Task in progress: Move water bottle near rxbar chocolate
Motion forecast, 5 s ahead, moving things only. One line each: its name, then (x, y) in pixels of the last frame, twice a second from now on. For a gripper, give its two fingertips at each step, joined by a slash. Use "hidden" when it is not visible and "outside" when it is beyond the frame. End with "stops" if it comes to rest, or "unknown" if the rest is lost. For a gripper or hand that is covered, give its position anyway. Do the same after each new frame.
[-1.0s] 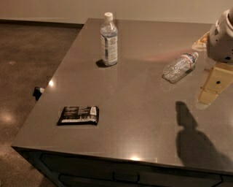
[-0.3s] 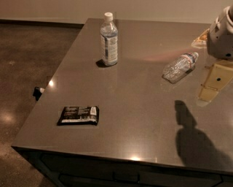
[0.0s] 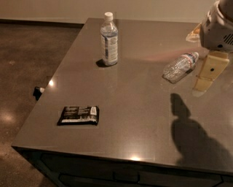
clear water bottle with red-striped label: (180, 66) (180, 66) (180, 66) (180, 66) (180, 66) (180, 66) (180, 66) (179, 65) (177, 62) (174, 63) (170, 69)
robot gripper: (186, 39)/(197, 95) (178, 33)/(190, 81) (172, 34)/(192, 75) (168, 44)/(196, 81) (163, 47)/(196, 81) (161, 47)/(195, 79) (162, 49)/(196, 77) (165, 54)/(189, 75) (169, 58)/(182, 71) (167, 60)/(180, 72) (163, 64)/(177, 77)

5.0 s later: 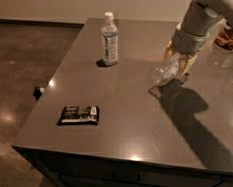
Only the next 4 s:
clear water bottle with red-striped label: (170, 69) (161, 77) (149, 84) (142, 86) (136, 89) (130, 93) (127, 95) (125, 97) (122, 98)
robot gripper: (163, 64)/(177, 77) (153, 71)/(167, 86) (140, 79)/(151, 93) (133, 81)/(142, 97) (127, 84)/(135, 100) (122, 87)/(131, 105) (118, 86)/(129, 109) (114, 83)/(130, 113) (110, 80)/(130, 118)

